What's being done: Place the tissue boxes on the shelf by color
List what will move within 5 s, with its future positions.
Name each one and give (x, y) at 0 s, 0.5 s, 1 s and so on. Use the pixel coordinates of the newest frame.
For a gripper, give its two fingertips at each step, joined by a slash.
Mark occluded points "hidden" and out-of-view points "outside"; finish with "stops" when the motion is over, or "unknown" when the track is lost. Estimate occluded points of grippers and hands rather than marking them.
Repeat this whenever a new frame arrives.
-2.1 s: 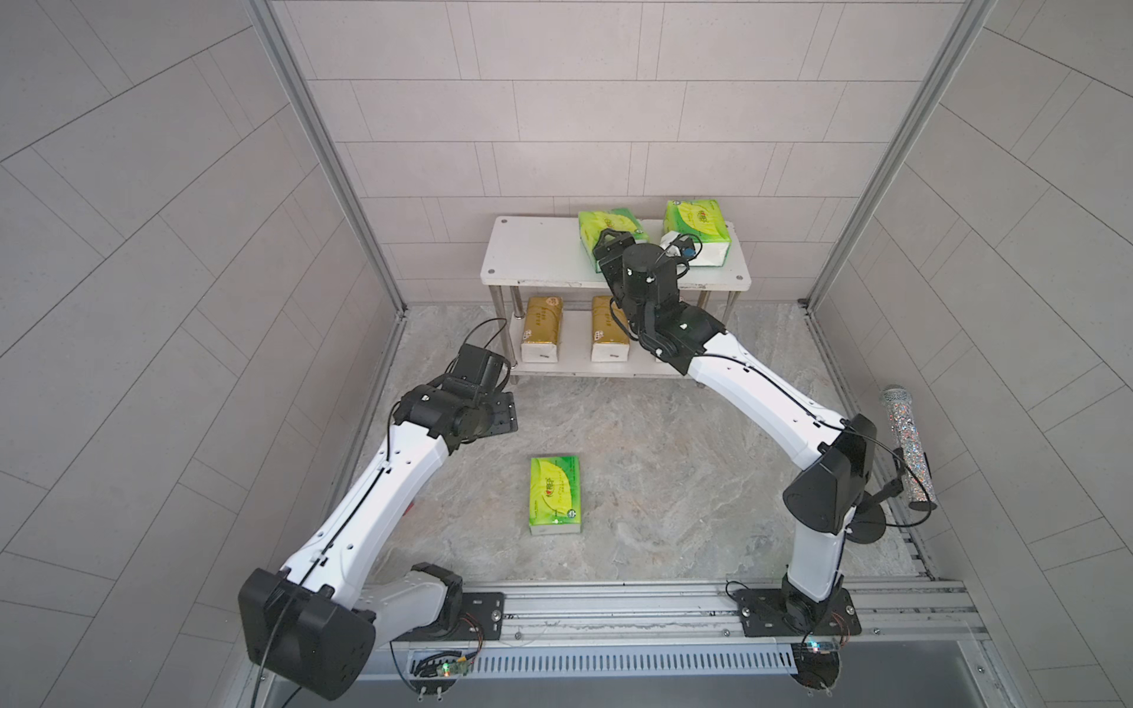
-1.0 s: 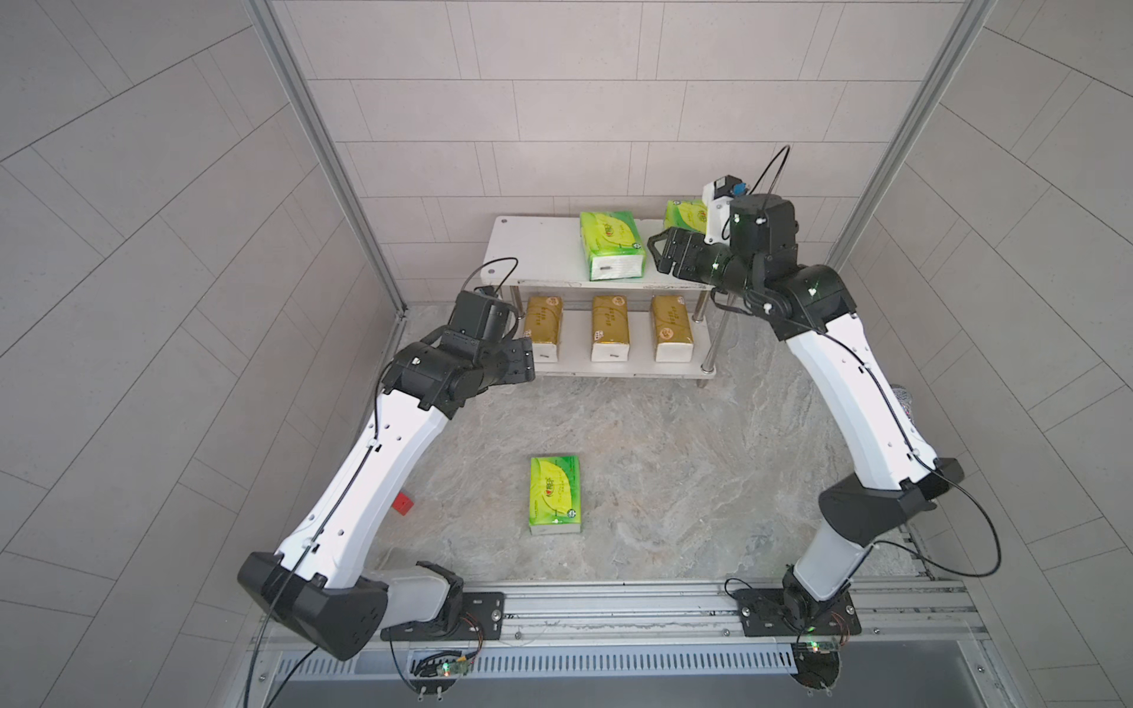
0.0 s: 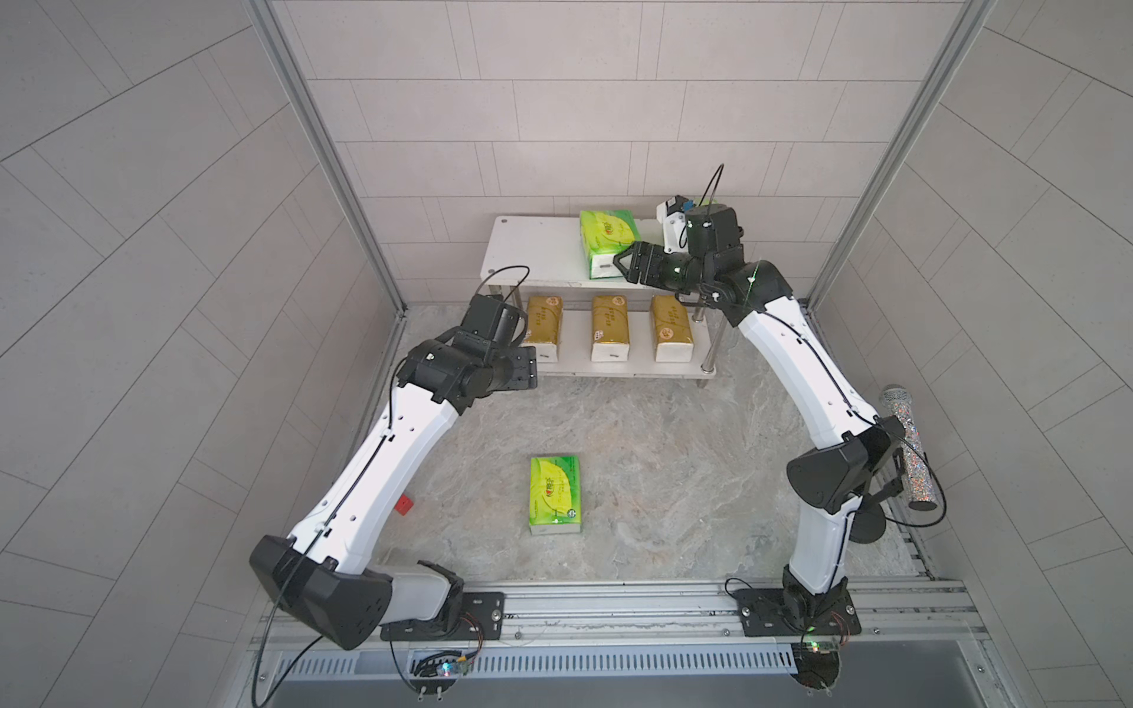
right gripper: (627, 278)/(614, 260) (630, 270)/(618, 250) (633, 262)/(622, 240) (632, 260)/(624, 237) (630, 263)/(626, 240) (629, 263)/(629, 239) (625, 258)/(632, 233) stops

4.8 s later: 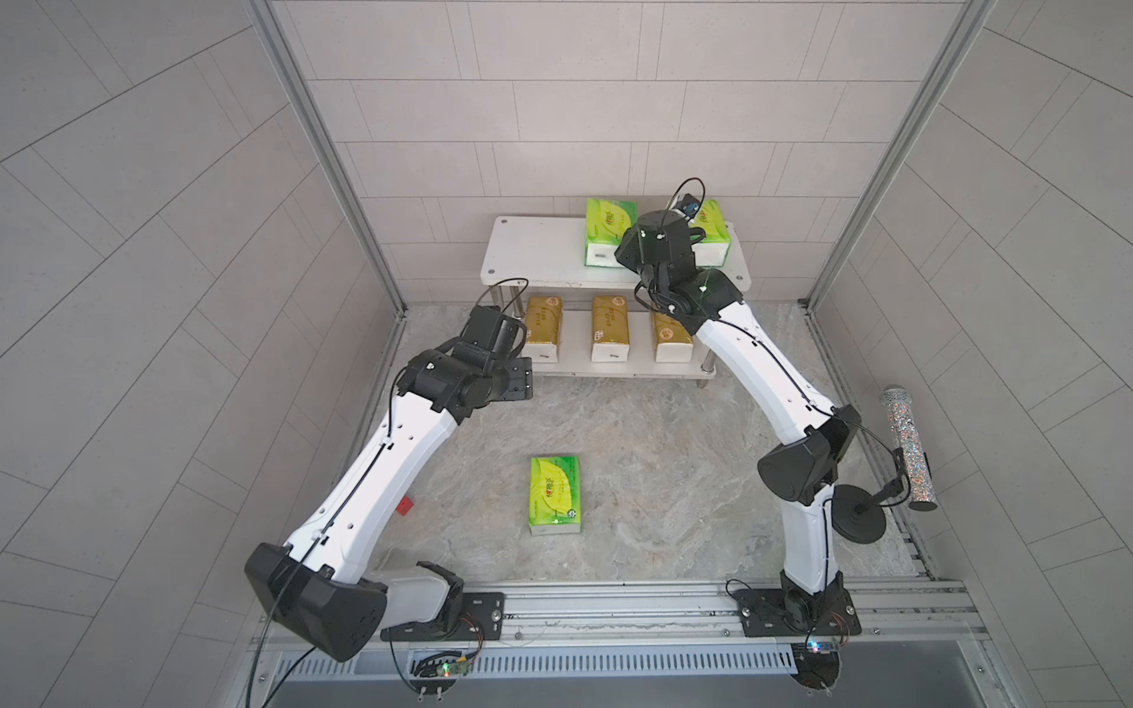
left gripper: (531, 395)/(531, 361) (531, 395)/(531, 361) (531, 395)/(531, 361) (531, 395)/(531, 361) (531, 395)/(531, 361) (531, 395)/(531, 361) (531, 395)/(531, 361) (531, 395)/(531, 361) (531, 395)/(531, 361) (531, 395)/(531, 361) (533, 427)/(534, 392)
right gripper: (616, 255)/(628, 230) (620, 256)/(634, 232) (623, 257)/(637, 232) (619, 254)/(633, 230) (616, 252)/(630, 229) (616, 253)/(629, 229) (618, 255)/(630, 230) (617, 254)/(629, 229) (613, 250)/(625, 225) (616, 244)/(622, 215) (642, 295)/(635, 263)

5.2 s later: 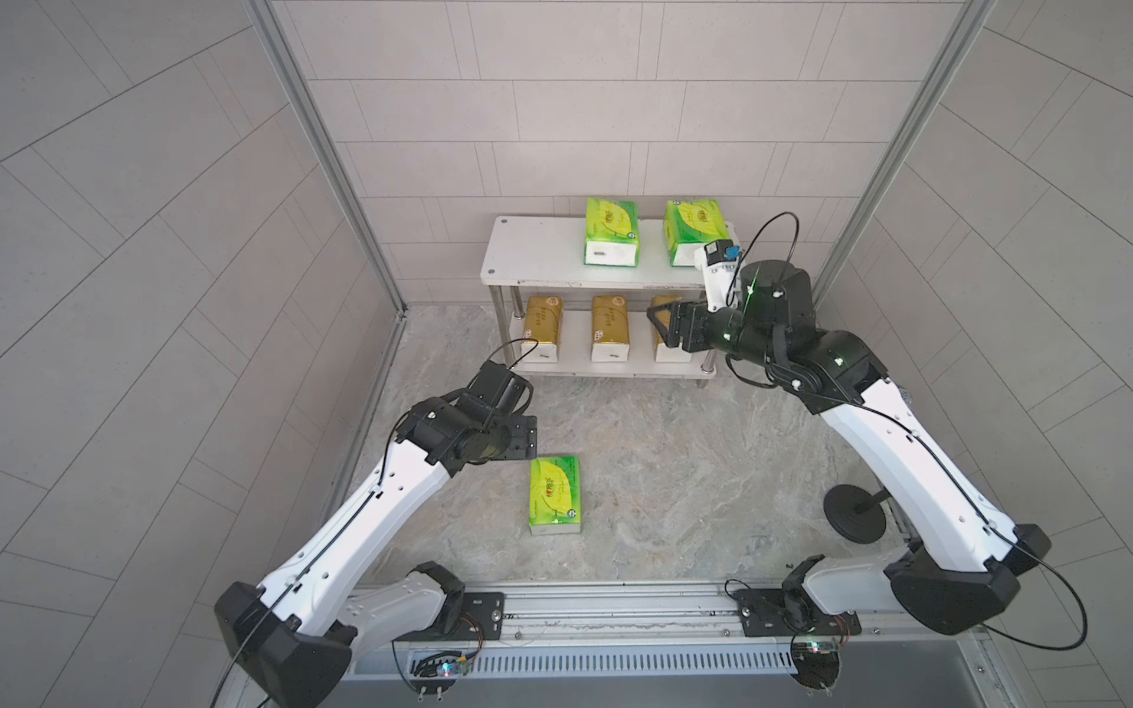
green tissue box: (554, 494) (554, 494) (554, 494) (558, 492) (565, 488) (565, 486) (566, 484) (566, 482) (555, 438) (549, 330) (531, 262)
left gripper: (535, 455)/(536, 419) (545, 504)/(549, 469) (547, 490)/(547, 455) (548, 487)/(547, 452) (557, 495)/(550, 463) (562, 491)/(547, 466) (572, 483)/(552, 459) (570, 478)/(549, 458) (560, 441)/(544, 421) (551, 348)/(553, 323) (532, 280)/(537, 257)
right gripper: (664, 343)/(648, 310) (625, 471)/(604, 457) (586, 485)/(568, 478) (589, 489)/(571, 483) (596, 485)/(578, 477) (595, 484)/(577, 475) (596, 480)/(579, 470) (595, 480)/(577, 469) (615, 456)/(593, 443) (656, 432)/(630, 420) (667, 441)/(640, 429)

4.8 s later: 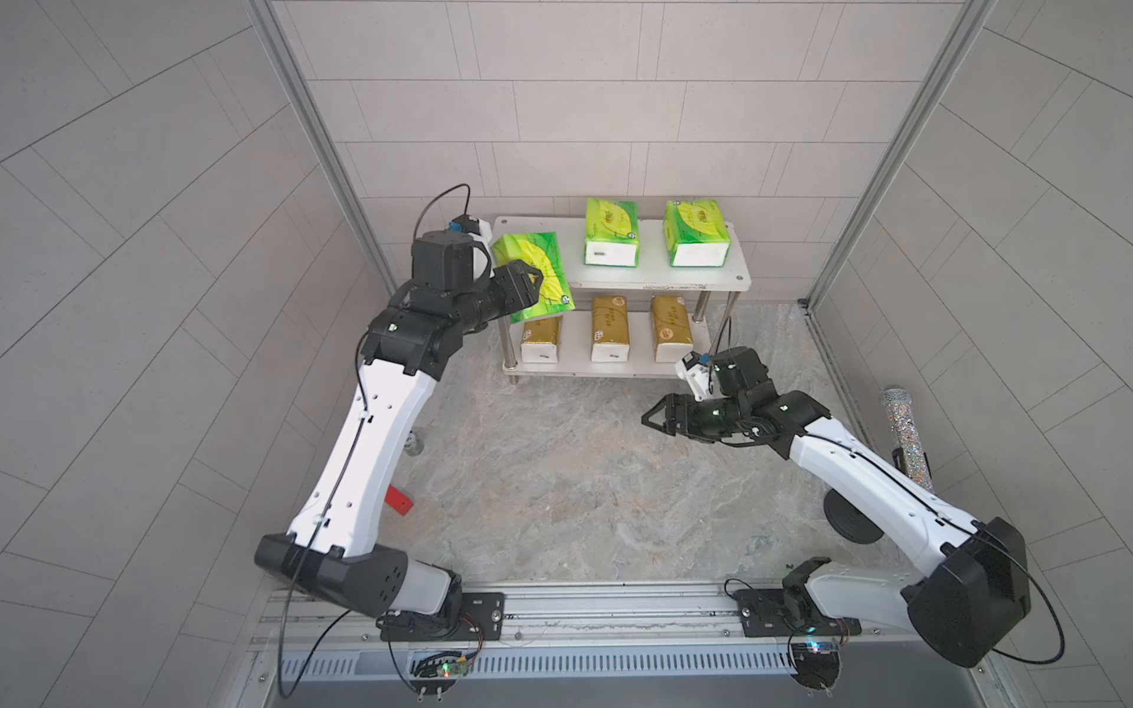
green tissue box: (535, 276) (526, 241) (533, 242) stops
left gripper: (536, 297)/(542, 273) (526, 253)/(531, 234) (533, 237)/(518, 216) (530, 227)/(511, 204) (522, 272)/(521, 246) (526, 299)/(532, 268) (531, 311)/(539, 275) (531, 297)/(537, 263) (532, 293)/(535, 258) (532, 291)/(534, 255) (535, 280)/(531, 243)
right gripper: (667, 432)/(641, 419) (666, 455)/(639, 442) (664, 452)/(638, 440) (662, 450)/(636, 438) (661, 450)/(634, 439) (658, 448)/(632, 437) (655, 447)/(630, 436) (655, 449)/(630, 438) (656, 452)/(631, 441) stops

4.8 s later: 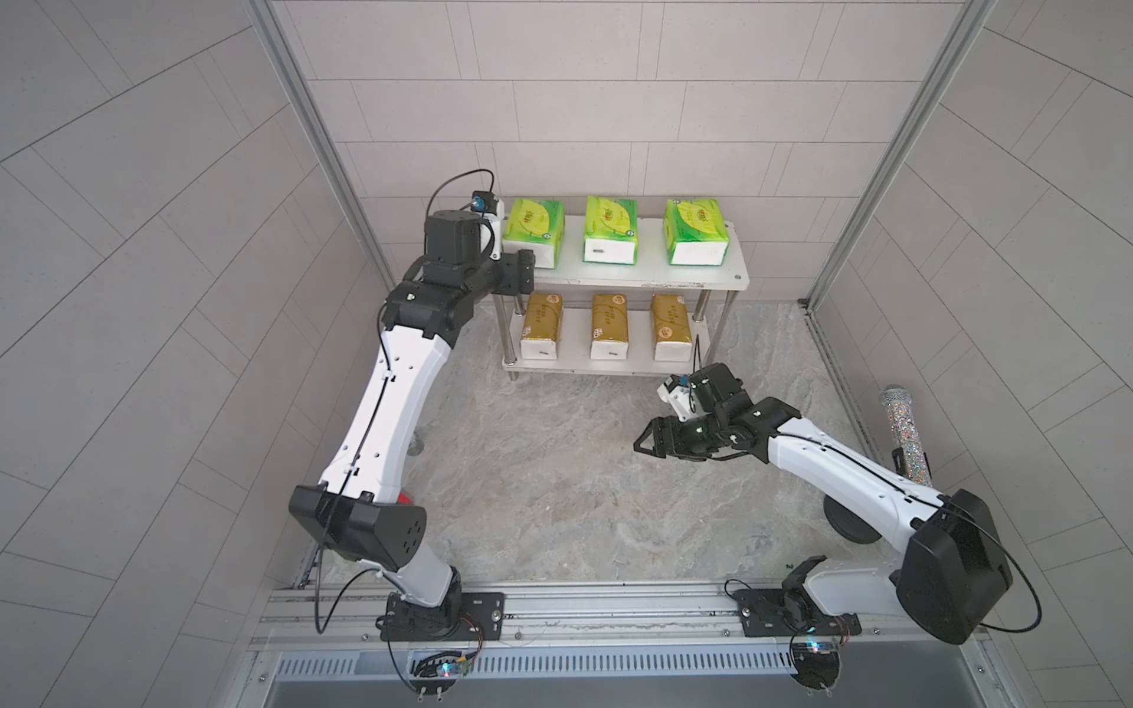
left gripper: (533, 290)/(533, 253) (538, 269)/(530, 232) (541, 252)/(527, 216) (537, 252)/(523, 218) (536, 250)/(520, 218) (537, 247)/(522, 217) (539, 245)/(523, 215) (542, 244)/(524, 213) (539, 240)/(520, 207) (521, 258)/(503, 223) (501, 346)/(489, 310)
right gripper: (659, 457)/(634, 446) (661, 461)/(636, 450) (662, 464)/(637, 453) (662, 464)/(637, 453) (663, 465)/(638, 454) (664, 466)/(639, 455) (664, 466)/(639, 455) (664, 466)/(639, 455) (664, 466)/(639, 455) (667, 458)/(643, 446) (686, 437)/(669, 417)

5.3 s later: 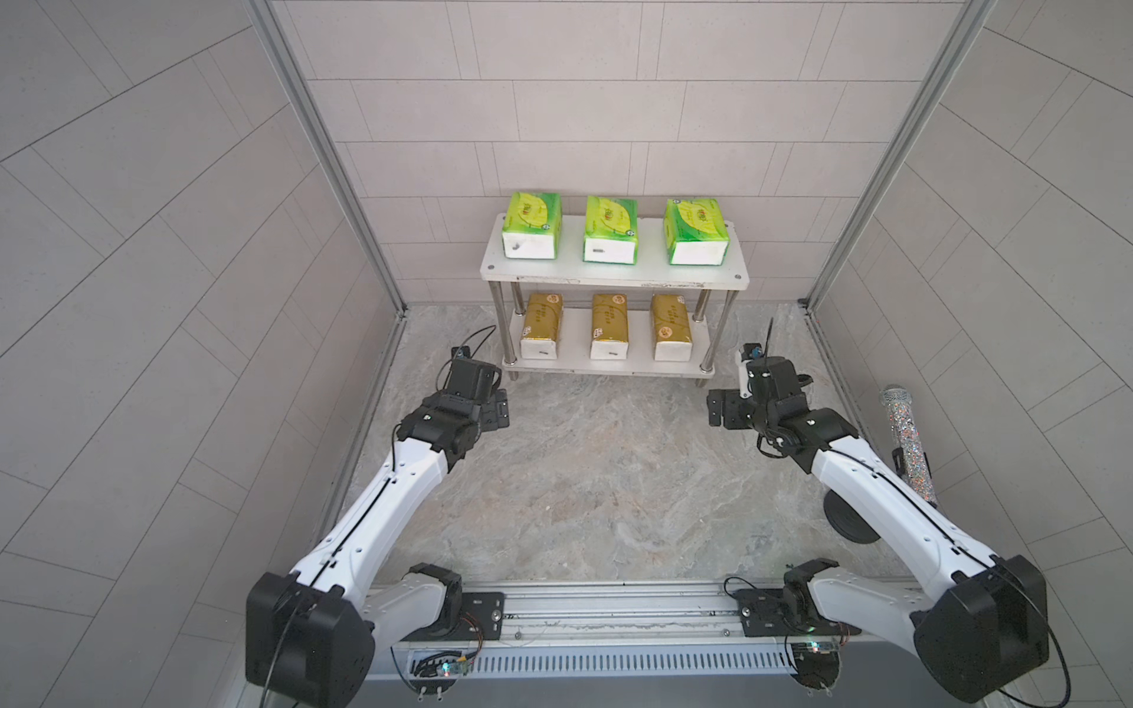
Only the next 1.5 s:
right gripper: (712, 425)/(708, 395) (735, 439)/(736, 412) (736, 428)/(740, 402) (735, 423)/(738, 396)

